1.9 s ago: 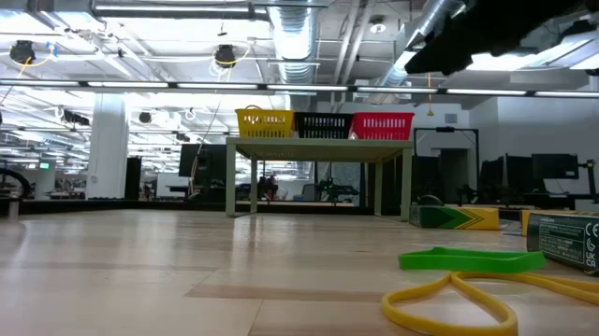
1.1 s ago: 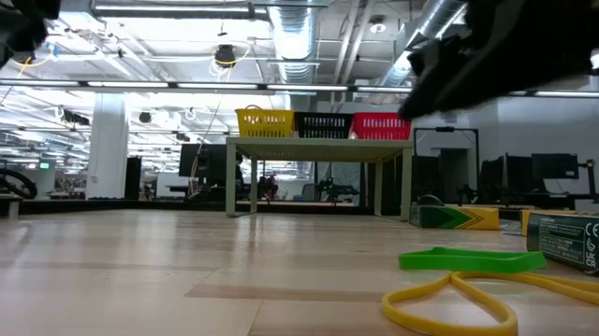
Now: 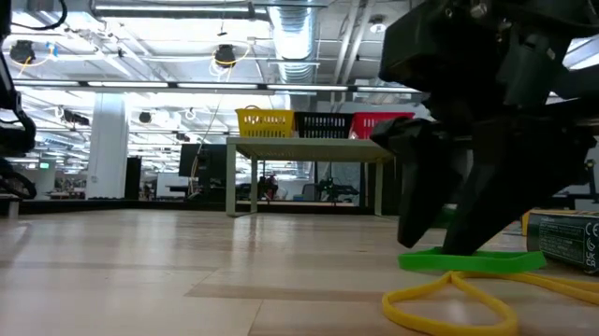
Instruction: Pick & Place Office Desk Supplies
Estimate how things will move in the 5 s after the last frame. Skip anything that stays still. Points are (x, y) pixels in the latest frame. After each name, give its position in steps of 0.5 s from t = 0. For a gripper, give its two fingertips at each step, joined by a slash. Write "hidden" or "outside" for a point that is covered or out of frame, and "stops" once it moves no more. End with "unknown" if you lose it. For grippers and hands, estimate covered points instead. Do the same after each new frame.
green rubber band: (471, 259) (469, 259) (466, 258) (416, 168) (391, 60) (299, 26) (289, 55) (279, 84) (272, 105) hidden hidden
robot's left gripper: outside outside outside outside outside (112, 13)/(112, 13) (143, 38)/(143, 38) (150, 43)/(150, 43) stops
robot's right gripper: (452, 269)/(410, 254) (442, 268)/(440, 267) (431, 259)/(431, 259) (394, 149)/(394, 149) (363, 49)/(363, 49) (302, 24)/(302, 24) (280, 38)/(280, 38) (276, 87)/(276, 87) (275, 100)/(280, 99) (283, 65)/(292, 65) (365, 3)/(351, 21)

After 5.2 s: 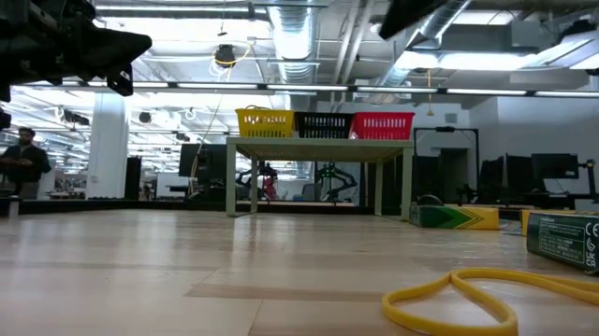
yellow rubber band: (489, 300) (489, 300) (489, 300) (485, 301) (481, 295) (468, 261) (456, 249) (453, 253) (451, 259) (450, 265) (449, 266)
robot's right gripper: (407, 20)/(387, 39) (478, 177)/(428, 171) (532, 279)/(473, 251) (511, 196)/(455, 196) (527, 268)/(470, 248) (516, 295)/(505, 288) (475, 259)/(475, 259) (420, 69)/(420, 69) outside (368, 29)/(367, 31) (473, 200)/(444, 202)

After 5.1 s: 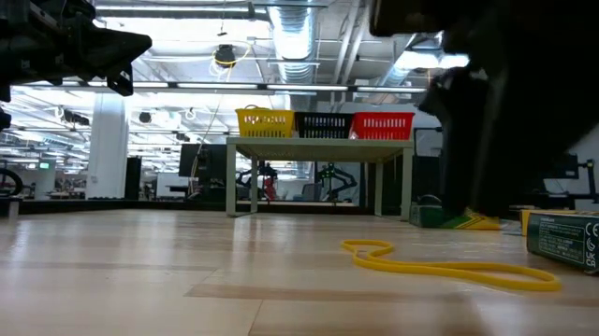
yellow rubber band: (449, 266) (449, 266) (443, 259) (370, 167) (298, 75) (267, 26) (298, 39) hidden hidden hidden hidden
robot's right gripper: (478, 220)/(450, 217) (502, 312)/(494, 304) (471, 251)/(470, 251) (376, 48)/(376, 48) outside outside (304, 20)/(304, 20) (290, 56)/(290, 56) (274, 95)/(274, 95) (280, 102)/(288, 100) (384, 27)/(391, 33)

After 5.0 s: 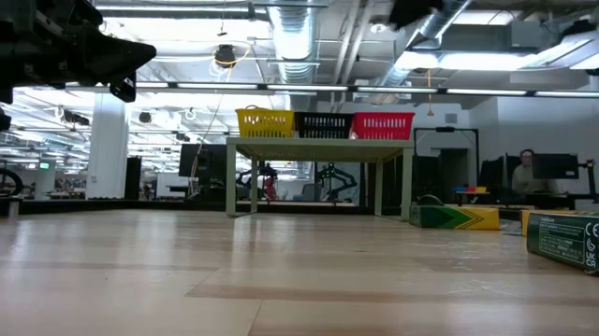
yellow and green Crayola crayon box: (455, 217) (455, 217) (452, 217) (449, 217) (446, 217) (441, 217) (438, 214) (441, 196) (448, 187) (451, 186) (446, 185)
robot's right gripper: (384, 27)/(391, 33) (456, 107)/(469, 112) (497, 185)/(517, 192) (489, 215)/(509, 221) (475, 223)/(495, 229) (479, 224)/(485, 227) (472, 219)/(472, 219) (467, 180)/(467, 180) (463, 145)/(463, 145) (459, 141)/(459, 141) (455, 146)/(455, 146)

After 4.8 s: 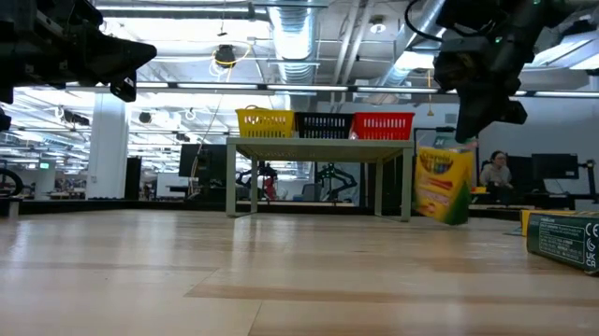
yellow and green Crayola crayon box: (444, 183) (450, 187) (455, 190) (459, 191) (460, 191) (461, 191) (461, 191) (461, 191) (463, 191) (455, 167) (421, 131)
robot's right gripper: (456, 142)/(456, 142) (458, 148)/(458, 148) (461, 154)/(461, 154) (467, 158)/(467, 158) (466, 158)/(474, 160) (462, 133)/(472, 138) (462, 156)/(473, 158) (452, 163)/(465, 164) (459, 175)/(466, 174) (455, 150)/(458, 151) (417, 66)/(419, 69)

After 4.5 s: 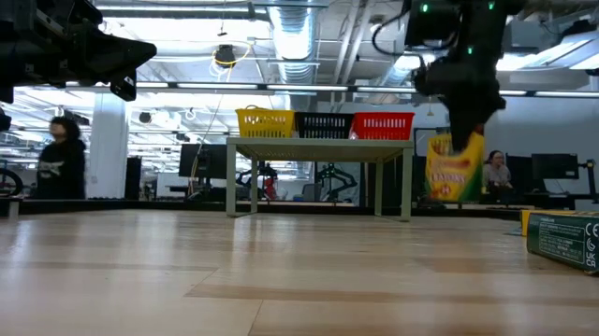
yellow and green Crayola crayon box: (455, 167) (421, 131) (388, 95) (373, 94) (374, 101) (375, 114) stops
robot's right gripper: (455, 150)/(458, 151) (417, 66)/(419, 69) (380, 55)/(381, 56) (377, 85)/(376, 85) (380, 91)/(378, 91) (378, 106)/(376, 106) (380, 110)/(378, 110) (381, 116)/(379, 116) (379, 116)/(376, 117) stops

